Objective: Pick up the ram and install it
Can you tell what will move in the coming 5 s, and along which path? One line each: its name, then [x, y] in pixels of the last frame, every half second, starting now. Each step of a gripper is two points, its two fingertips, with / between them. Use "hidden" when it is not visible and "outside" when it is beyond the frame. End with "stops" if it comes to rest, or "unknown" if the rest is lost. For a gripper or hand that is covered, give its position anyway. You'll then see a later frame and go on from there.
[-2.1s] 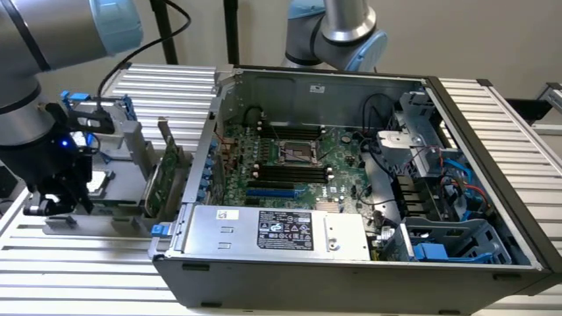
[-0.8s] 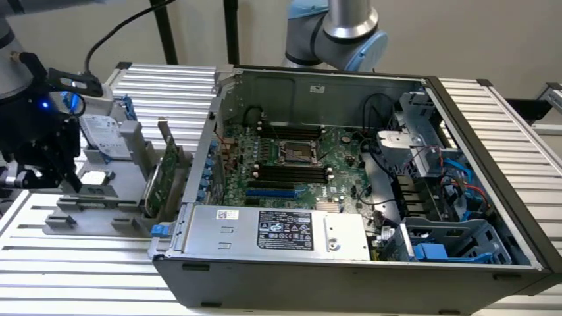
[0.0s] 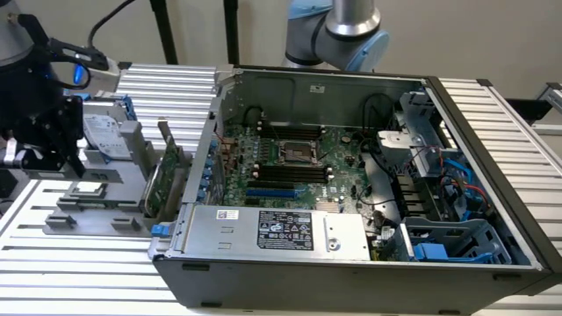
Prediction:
green RAM stick: [73, 175] [77, 167] [84, 159] [94, 152] [109, 149] [126, 146] [143, 145] [161, 145] [179, 146] [199, 146] [219, 147]
gripper: [76, 175]/[76, 175] [82, 166]/[82, 166] [89, 158]/[89, 158] [99, 151]/[99, 151] [115, 147]/[115, 147] [131, 144]/[131, 144] [149, 143]/[149, 143] [168, 143]/[168, 143] [186, 144]/[186, 144] [204, 145]/[204, 145] [223, 146]/[223, 146]

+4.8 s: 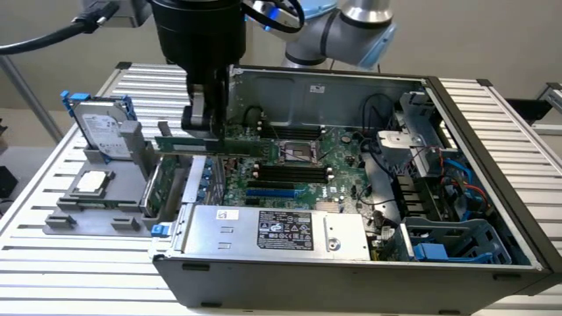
green RAM stick: [212, 147] [229, 147] [248, 147] [266, 147] [279, 144] [285, 137] [291, 130] [293, 125] [294, 121] stops
gripper: [215, 145]/[215, 145] [233, 146]/[233, 146] [252, 145]/[252, 145] [270, 146]/[270, 146] [286, 145]/[286, 145] [294, 138]/[294, 138] [296, 130]/[296, 130] [298, 124]/[298, 124] stops

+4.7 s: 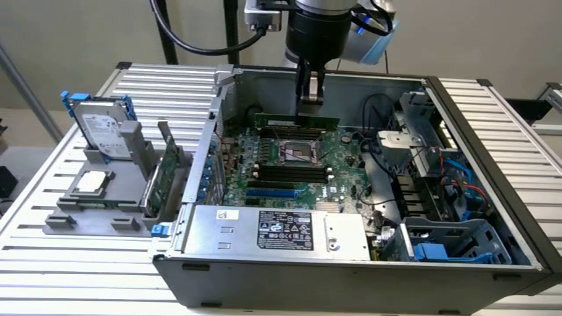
green RAM stick: [297, 122] [297, 122] [297, 122] [297, 123] [296, 125] [296, 128] [295, 131] [295, 134] [295, 136] [295, 139] [295, 143]
gripper: [301, 122]/[301, 122] [301, 122]/[301, 122] [301, 122]/[301, 122] [301, 122]/[301, 122] [301, 122]/[301, 122] [300, 126]/[300, 126] [299, 130]/[299, 130] [299, 133]/[299, 133] [299, 135]/[299, 135] [299, 139]/[299, 139] [299, 142]/[299, 142]

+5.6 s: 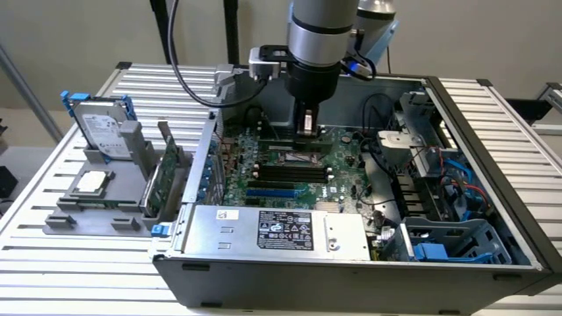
green RAM stick: [295, 147] [294, 151] [294, 154] [293, 158] [293, 162] [293, 165] stops
gripper: [298, 147]/[298, 147] [297, 150]/[297, 150] [297, 154]/[297, 154] [296, 158]/[296, 158] [296, 161]/[296, 161] [296, 164]/[296, 164] [296, 167]/[296, 167] stops

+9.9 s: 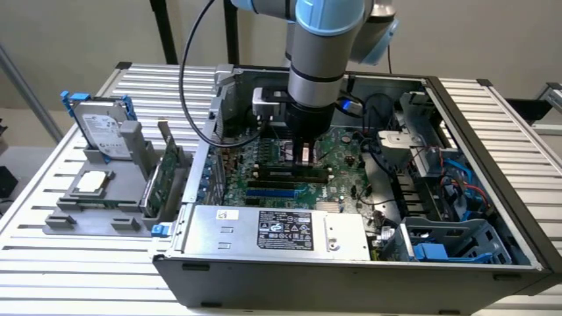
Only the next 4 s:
gripper: [297, 172]/[297, 173] [297, 150]/[299, 184] [297, 145]/[299, 179] [297, 165]/[297, 165] stops

